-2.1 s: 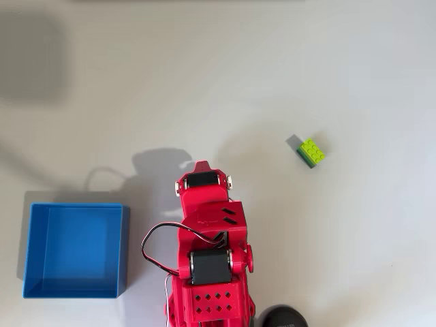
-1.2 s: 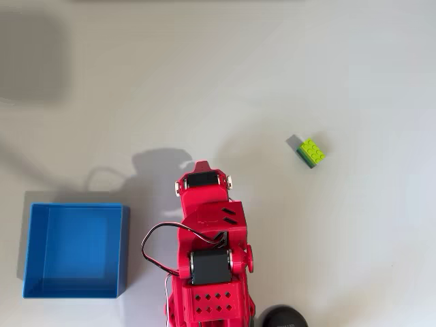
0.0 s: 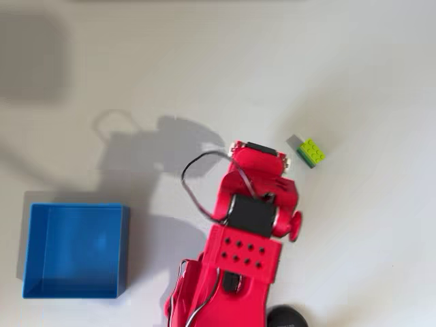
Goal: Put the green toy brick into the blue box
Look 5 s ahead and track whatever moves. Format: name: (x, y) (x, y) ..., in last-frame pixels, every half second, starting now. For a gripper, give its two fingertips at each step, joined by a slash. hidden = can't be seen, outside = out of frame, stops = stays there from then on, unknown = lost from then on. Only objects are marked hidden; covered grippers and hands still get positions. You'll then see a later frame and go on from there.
green toy brick: (311, 153) (311, 153) hidden (310, 153) (309, 152) hidden hidden hidden (268, 138) hidden hidden
red robot gripper: (259, 152)/(257, 163) (303, 144)/(288, 176) (338, 127)/(315, 160) (334, 132)/(312, 161) (328, 136)/(310, 160) (322, 135)/(304, 163) (313, 143)/(301, 163) (297, 141)/(289, 157) (278, 131)/(272, 148) (214, 153)/(214, 168) (138, 184)/(146, 196)

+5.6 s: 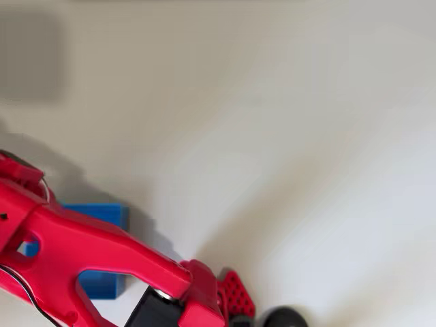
green toy brick: hidden hidden (78, 234) (88, 225) hidden hidden hidden (91, 222) stops
red robot gripper: (48, 221)/(64, 229) (45, 238)/(62, 244) (40, 243)/(69, 251) (36, 241)/(74, 252) (41, 194)/(72, 213) (89, 171)/(110, 191) (146, 158)/(157, 176) (194, 150)/(196, 165) (198, 163)/(199, 172) (202, 173)/(202, 178) (202, 170)/(202, 175)

